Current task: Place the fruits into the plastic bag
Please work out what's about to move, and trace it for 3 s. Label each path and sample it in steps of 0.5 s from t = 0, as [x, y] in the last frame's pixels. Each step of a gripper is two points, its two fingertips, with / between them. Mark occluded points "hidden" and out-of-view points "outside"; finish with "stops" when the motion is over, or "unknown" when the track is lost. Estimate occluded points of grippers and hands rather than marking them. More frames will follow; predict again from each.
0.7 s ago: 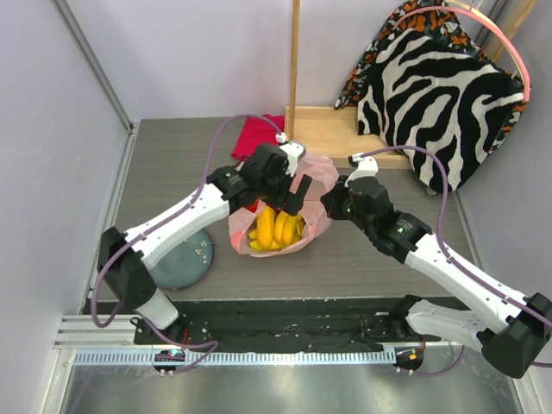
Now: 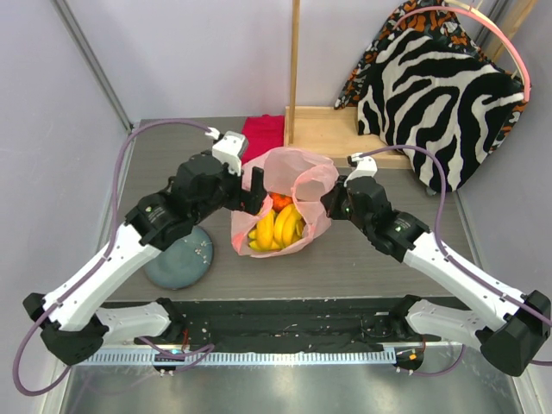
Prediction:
pink plastic bag with fruits: [283, 202] [283, 203] [278, 158] [282, 176] [286, 192] stops
robot's left gripper: [235, 180]/[267, 192] [247, 212]/[247, 212] [228, 133]/[228, 133] [242, 179]/[242, 178] [220, 169]/[245, 169] [182, 167]/[209, 160] [163, 177]/[194, 174]
robot's right gripper: [324, 198]/[324, 198] [322, 196]/[322, 196] [341, 135]/[342, 135] [332, 182]/[332, 182] [323, 177]/[351, 176] [365, 158]/[394, 166] [388, 173]/[418, 184]

